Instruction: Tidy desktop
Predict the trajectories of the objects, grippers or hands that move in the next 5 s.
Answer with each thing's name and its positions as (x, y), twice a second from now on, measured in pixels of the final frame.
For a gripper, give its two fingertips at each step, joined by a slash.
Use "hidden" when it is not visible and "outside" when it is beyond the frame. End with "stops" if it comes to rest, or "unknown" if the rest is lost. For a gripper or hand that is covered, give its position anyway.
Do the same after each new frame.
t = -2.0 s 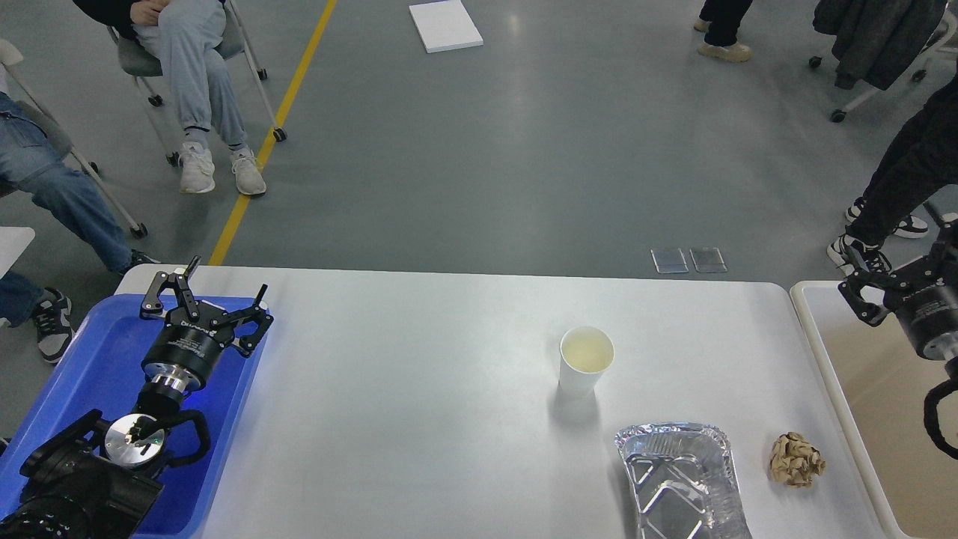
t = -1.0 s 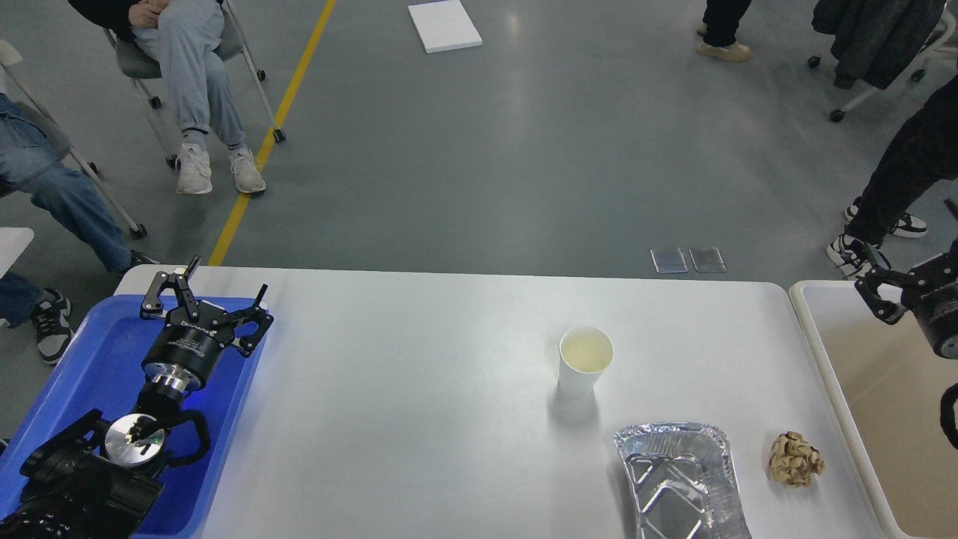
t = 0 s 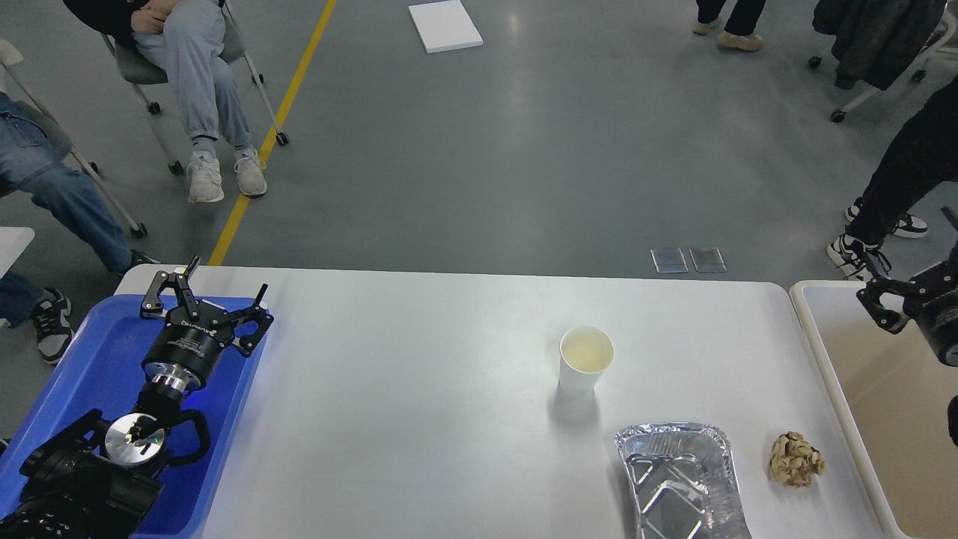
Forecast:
robot's right gripper: (956, 210)/(884, 251) (895, 199)/(859, 258) (881, 248)/(874, 314) (858, 287)/(883, 352) (831, 211)/(905, 245) (710, 130)/(796, 134) (635, 173)/(716, 168) (602, 193)/(677, 195) (583, 209)/(647, 214) (559, 270)/(618, 275) (538, 300)/(593, 305)

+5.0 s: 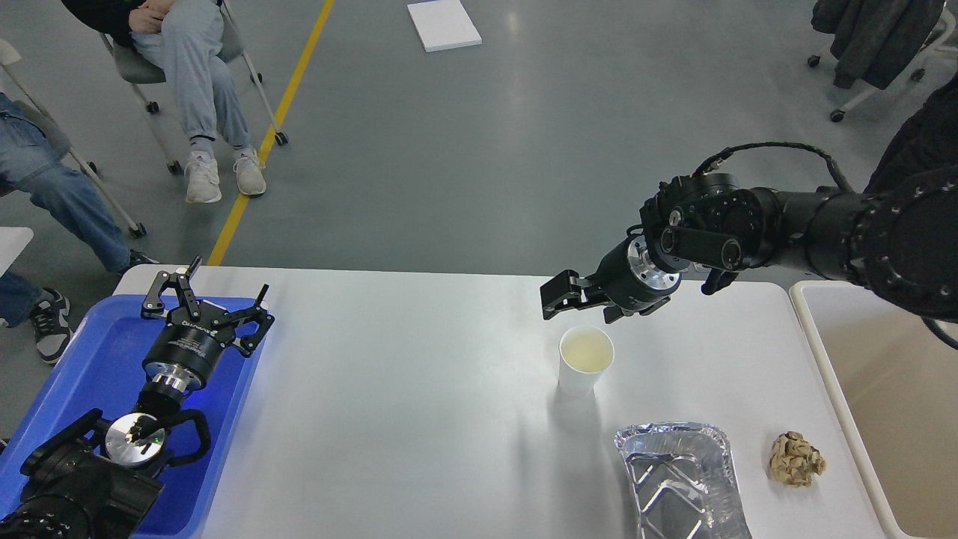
white paper cup: (584, 361) (584, 361) (584, 361) (584, 361) (584, 361) (584, 361) (587, 359) (591, 345) (603, 294) (639, 242) (664, 176)
robot's right gripper: (538, 300)/(593, 305) (545, 319)/(597, 322) (562, 323)/(614, 323) (574, 337)/(625, 337) (578, 335)/(624, 335) (590, 336)/(601, 336) (595, 345)/(595, 345) (599, 330)/(599, 330) (617, 280)/(617, 280) (655, 216)/(655, 216) (673, 153)/(673, 153)

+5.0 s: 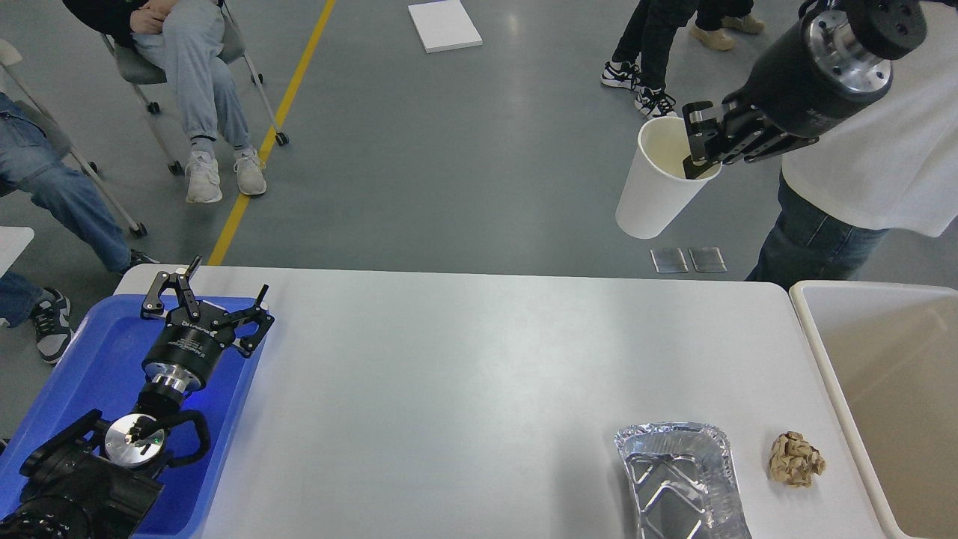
white paper cup: (665, 175) (680, 170) (726, 173) (783, 178) (858, 173) (898, 247) (926, 305) (952, 361) (925, 424) (886, 481) hidden
robot's right gripper: (673, 153)/(673, 153) (692, 148)/(692, 148) (745, 158)/(745, 158) (806, 175)/(806, 175) (878, 182)/(878, 182) (918, 254)/(918, 254) (952, 305)/(952, 305) outside outside outside outside

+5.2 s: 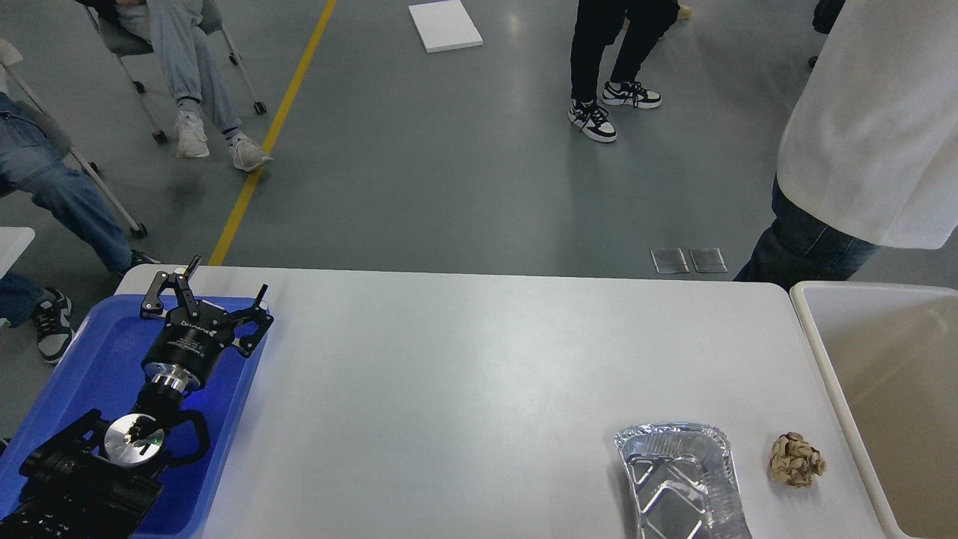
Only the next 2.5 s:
robot's right gripper: outside (935, 346)/(943, 405) (829, 292)/(867, 338) (717, 268)/(771, 293) (700, 261)/(766, 259) (737, 276)/(816, 271)

